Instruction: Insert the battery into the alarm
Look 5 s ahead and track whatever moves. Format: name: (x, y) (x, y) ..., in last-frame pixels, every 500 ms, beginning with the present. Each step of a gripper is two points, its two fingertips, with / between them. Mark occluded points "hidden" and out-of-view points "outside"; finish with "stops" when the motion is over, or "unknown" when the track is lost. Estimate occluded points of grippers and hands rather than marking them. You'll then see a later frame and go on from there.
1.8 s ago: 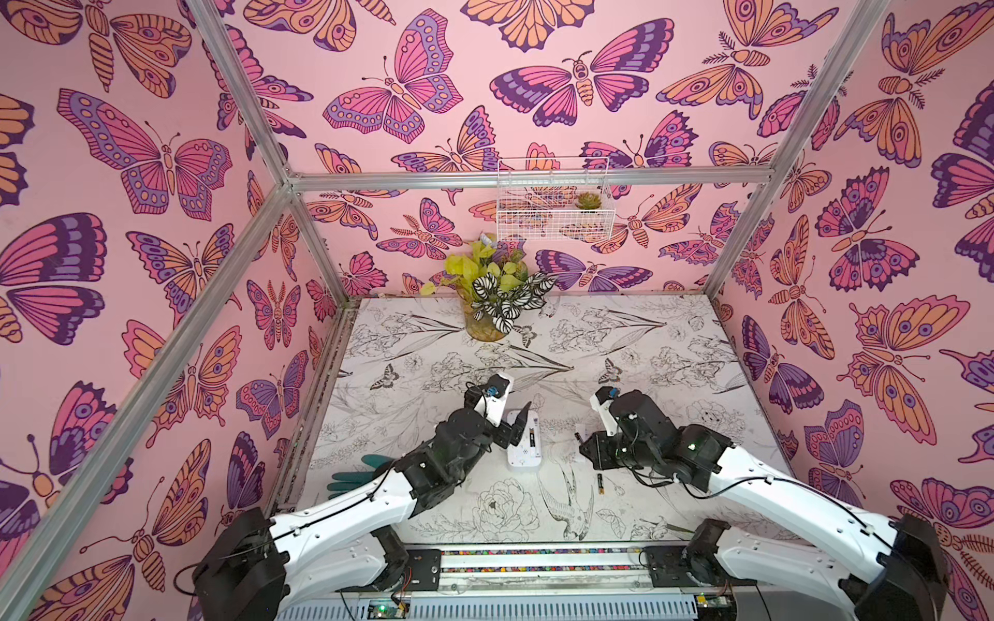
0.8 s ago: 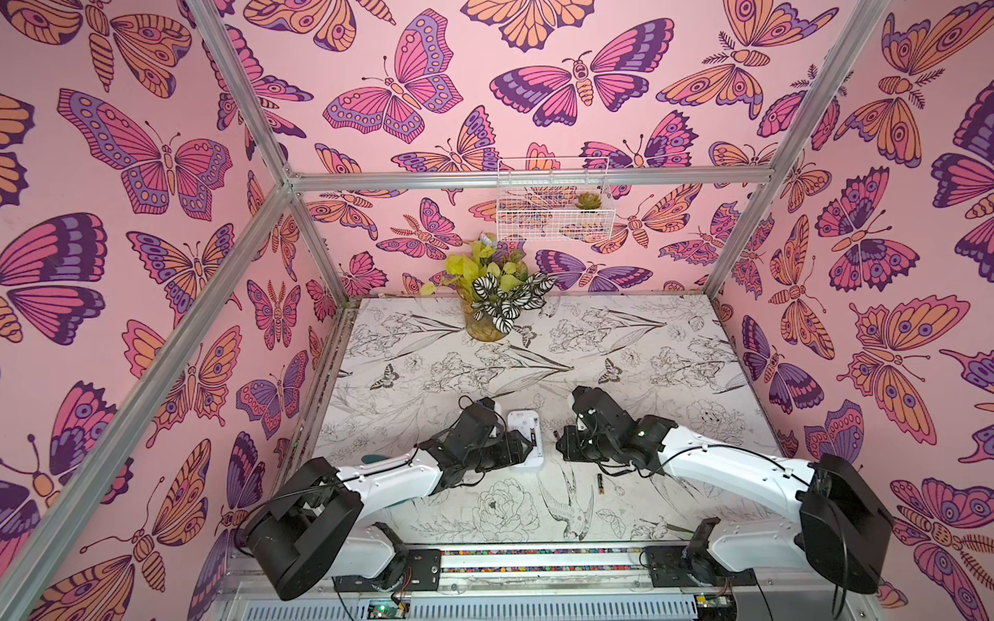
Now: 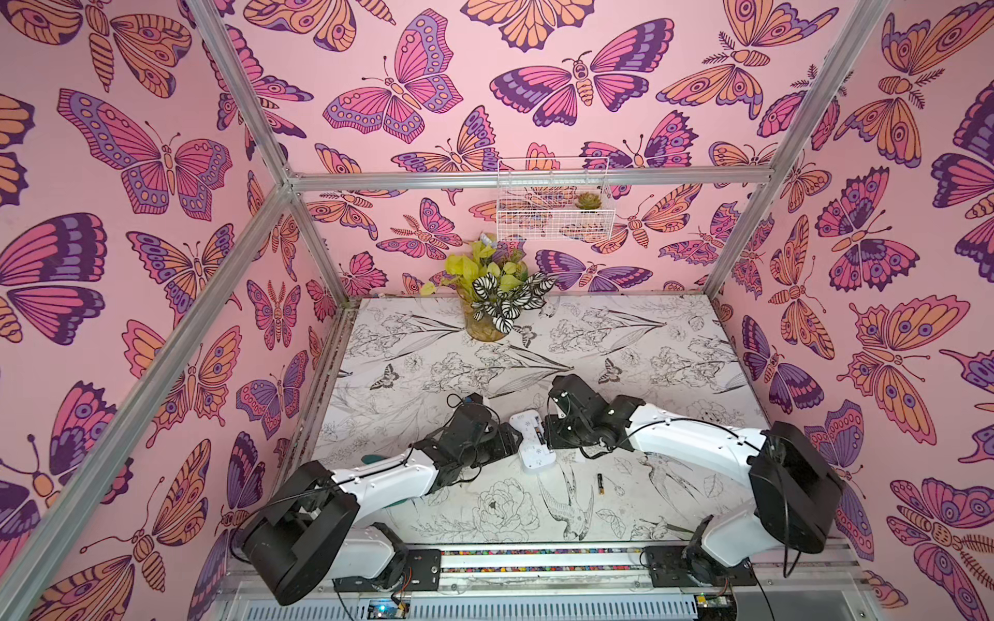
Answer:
robot's left gripper: (501, 445)/(522, 436) (497, 443)/(519, 435) (497, 431)/(519, 423) (505, 401)/(521, 396) (517, 402)/(527, 399) (523, 410)/(533, 407) (525, 410)/(535, 407) (528, 414)/(538, 412) (522, 412)/(534, 410) (527, 413)/(539, 411) (533, 412)/(545, 410)
robot's right gripper: (544, 436)/(547, 436) (542, 439)/(545, 439) (540, 438)/(549, 438) (545, 433)/(547, 433) (551, 442)/(551, 442) (549, 442)/(549, 442) (547, 436)/(547, 436) (546, 431)/(546, 431) (573, 433)/(581, 433) (593, 477)/(607, 477) (592, 484)/(603, 485)

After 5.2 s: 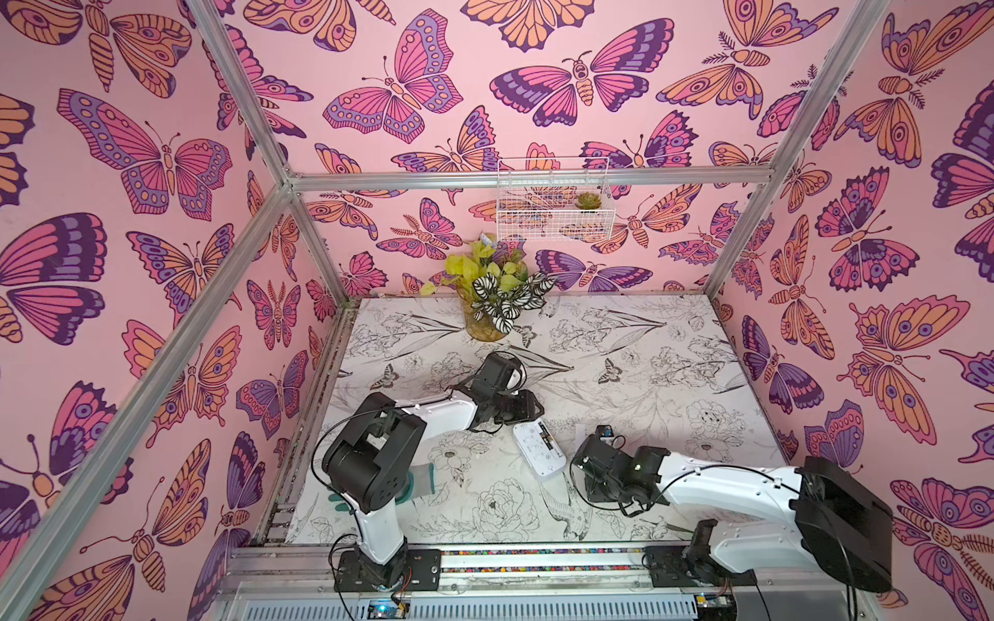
robot's right gripper: (594, 487)/(600, 487) (593, 483)/(596, 483) (556, 449)/(559, 448) (553, 455)/(556, 454) (555, 457)/(559, 456) (553, 458)/(561, 455) (555, 457)/(560, 455) (555, 457)/(559, 455) (553, 456)/(562, 454) stops

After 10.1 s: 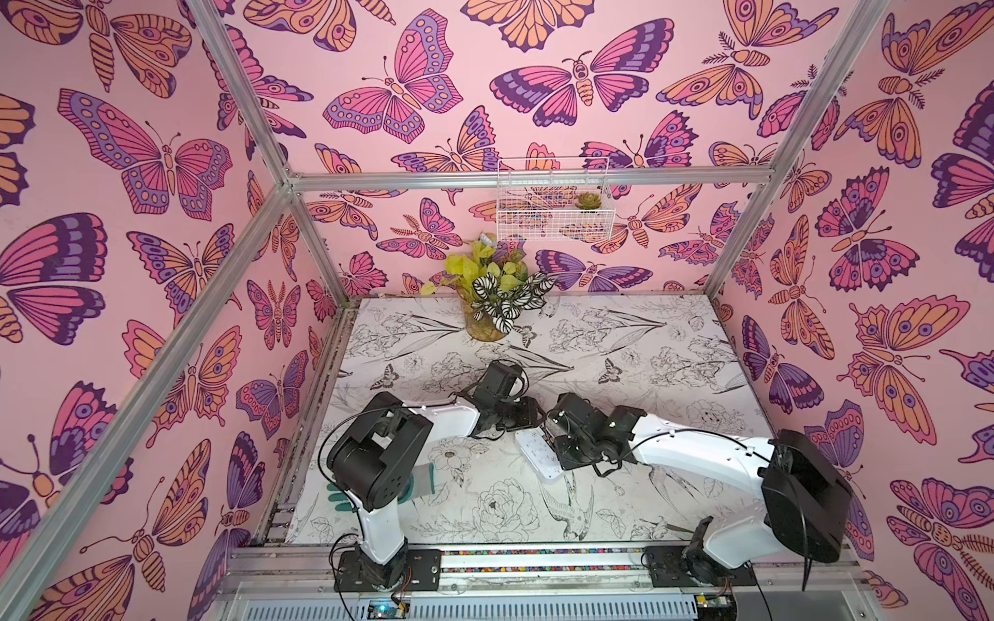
robot's left gripper: (534, 421)/(548, 418) (534, 421)/(548, 419) (535, 421)/(548, 419) (537, 424)/(550, 421) (537, 424)/(550, 422) (537, 424)/(550, 422) (537, 425)/(550, 422) (536, 425)/(550, 423) (518, 400)/(534, 397) (503, 423)/(522, 419) (515, 440)/(534, 435)
robot's right gripper: (562, 456)/(566, 455) (562, 454)/(564, 454) (556, 447)/(558, 446) (560, 447)/(563, 446) (566, 454)/(570, 453) (567, 456)/(568, 456) (563, 453)/(564, 453) (563, 447)/(566, 446) (569, 437)/(582, 436) (570, 442)/(586, 442) (572, 444)/(583, 445)

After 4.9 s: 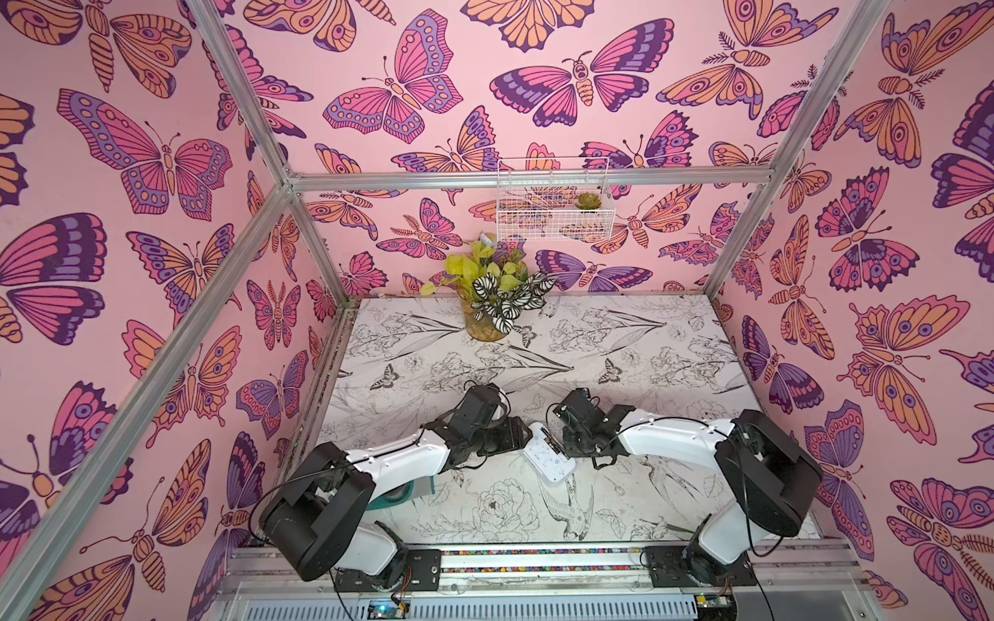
robot's left gripper: (512, 439)/(532, 434) (520, 436)/(539, 431) (529, 418)/(546, 413) (517, 411)/(535, 405) (543, 439)/(561, 435) (572, 422)/(589, 416) (580, 432)/(599, 425) (586, 444)/(606, 438) (592, 447)/(610, 442) (591, 446)/(609, 440) (559, 454)/(578, 447)
robot's right gripper: (571, 444)/(583, 444) (579, 448)/(590, 449) (594, 462)/(607, 463) (598, 464)/(607, 465) (598, 469)/(606, 470) (598, 472)/(607, 473) (599, 474)/(608, 475) (600, 475)/(609, 477) (600, 476)/(608, 478) (604, 478)/(617, 480) (597, 473)/(616, 476)

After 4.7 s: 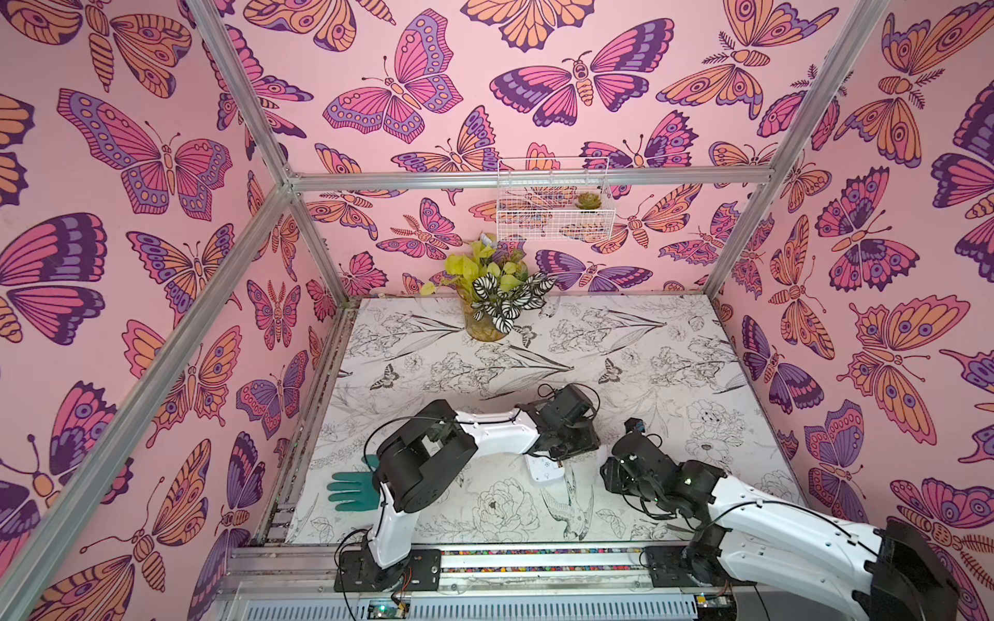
white alarm clock: (542, 450) (529, 451) (517, 452) stops
robot's left gripper: (583, 449)/(601, 443) (552, 454)/(572, 446) (558, 449)/(577, 441) (569, 451)/(587, 442) (579, 459)/(597, 450) (588, 460)/(603, 451) (593, 464)/(607, 457) (589, 462)/(604, 455) (576, 455)/(590, 447) stops

